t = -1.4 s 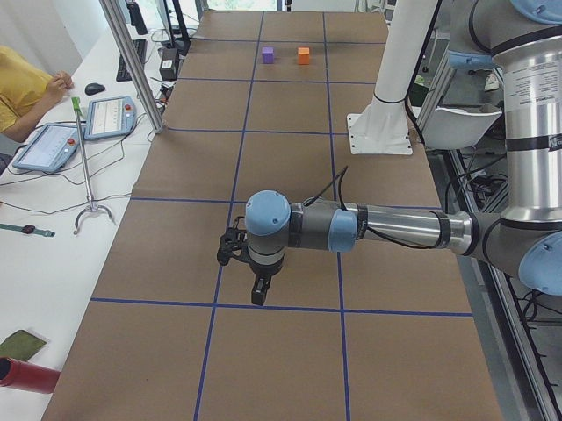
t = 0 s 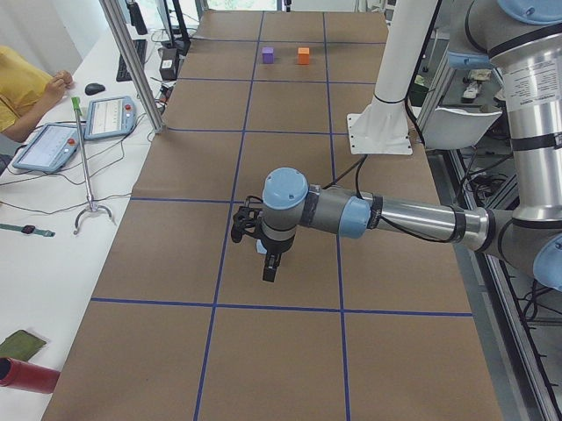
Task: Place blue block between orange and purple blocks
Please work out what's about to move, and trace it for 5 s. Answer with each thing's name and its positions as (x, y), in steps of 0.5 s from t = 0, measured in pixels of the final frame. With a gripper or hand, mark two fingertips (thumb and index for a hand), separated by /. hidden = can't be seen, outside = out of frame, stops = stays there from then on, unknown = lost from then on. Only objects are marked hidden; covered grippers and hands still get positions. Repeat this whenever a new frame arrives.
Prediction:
light blue block: (268, 244) (268, 244) (268, 244) (268, 244) (268, 244) (268, 244) (271, 220) (276, 175) (282, 131) (284, 116) (285, 110)
hand on the left: (63, 80)/(69, 84) (61, 79)/(67, 84) (59, 79)/(65, 84) (58, 79)/(64, 84) (58, 79)/(64, 84) (58, 79)/(64, 84) outside outside outside outside (4, 11)/(0, 4)
robot's left gripper: (269, 278)/(277, 249) (269, 255)/(278, 230) (265, 247)/(276, 226) (268, 251)/(276, 231) (267, 251)/(274, 231) (268, 256)/(274, 235) (266, 252)/(272, 233) (268, 196)/(270, 183) (283, 140)/(283, 129) (283, 111)/(281, 102) (286, 113)/(285, 104)
robot's right gripper: (288, 12)/(286, 6) (289, 12)/(286, 6) (289, 12)/(286, 6) (289, 12)/(287, 6) (289, 12)/(287, 6) (289, 12)/(287, 6) (289, 12)/(287, 7) (289, 12)/(286, 7) (289, 13)/(286, 9) (288, 16)/(286, 12) (287, 21)/(285, 17)

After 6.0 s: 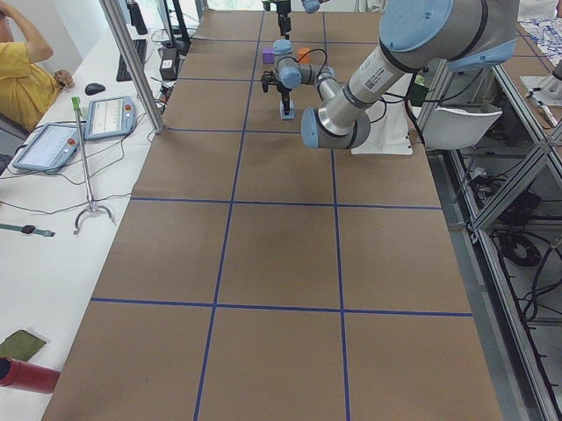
light blue block: (287, 110) (287, 110) hidden hidden hidden hidden hidden hidden hidden (283, 54) (283, 54)
robot's left gripper: (287, 115)/(286, 102) (279, 113)/(278, 99) (274, 133)/(273, 117) (275, 151)/(275, 134) stops
robot's right gripper: (287, 39)/(283, 36) (281, 53)/(280, 49) (282, 77)/(283, 71) (290, 101)/(290, 94) (288, 107)/(288, 99) (286, 111)/(286, 102) (286, 114)/(285, 106) (285, 112)/(284, 106) (277, 80)/(277, 75) (283, 55)/(283, 50) (287, 53)/(287, 48)

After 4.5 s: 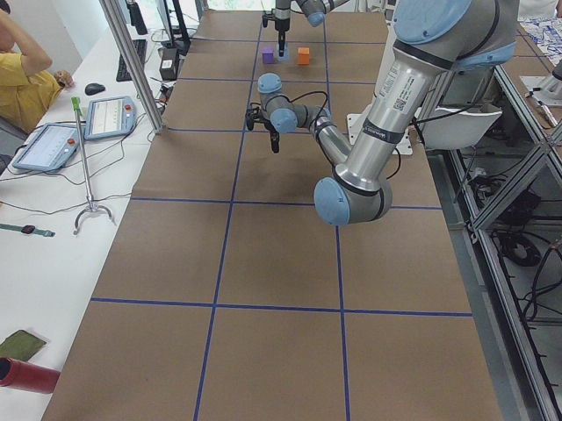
robot's left gripper: (277, 152)/(276, 135) (277, 151)/(277, 134) (277, 151)/(277, 134) (277, 151)/(277, 134) (277, 151)/(277, 134) (277, 150)/(277, 133) (277, 149)/(276, 132) (277, 147)/(276, 130) (274, 146)/(273, 129) (263, 186)/(267, 166) (252, 245)/(262, 222)
robot's right gripper: (283, 55)/(283, 49) (287, 53)/(287, 48) (286, 55)/(287, 50) (283, 58)/(283, 53) (283, 58)/(283, 53) (283, 60)/(284, 54) (282, 61)/(282, 54) (285, 54)/(284, 48) (282, 36)/(283, 32) (278, 25)/(280, 21) (278, 16)/(278, 11)

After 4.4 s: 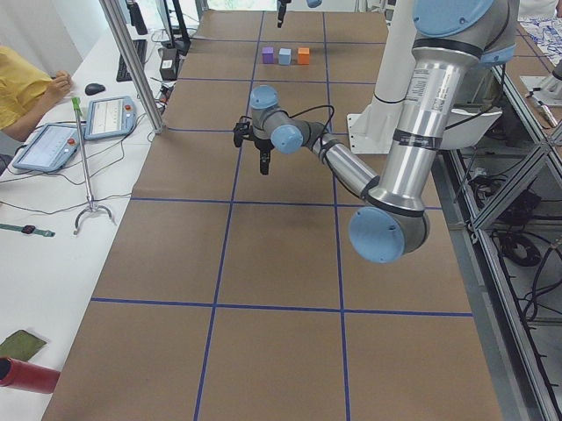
robot's left gripper: (266, 172)/(268, 153) (255, 229)/(264, 206) (250, 282)/(261, 254) (248, 294)/(258, 264) (252, 306)/(260, 275) (257, 309)/(264, 278) (254, 302)/(262, 271) (252, 296)/(260, 266) (255, 305)/(263, 274) (256, 306)/(263, 276) (255, 311)/(262, 281)
robot's right gripper: (279, 28)/(281, 24) (278, 18)/(279, 13) (276, 13)/(276, 7) (277, 10)/(276, 4) (278, 8)/(276, 2) stops

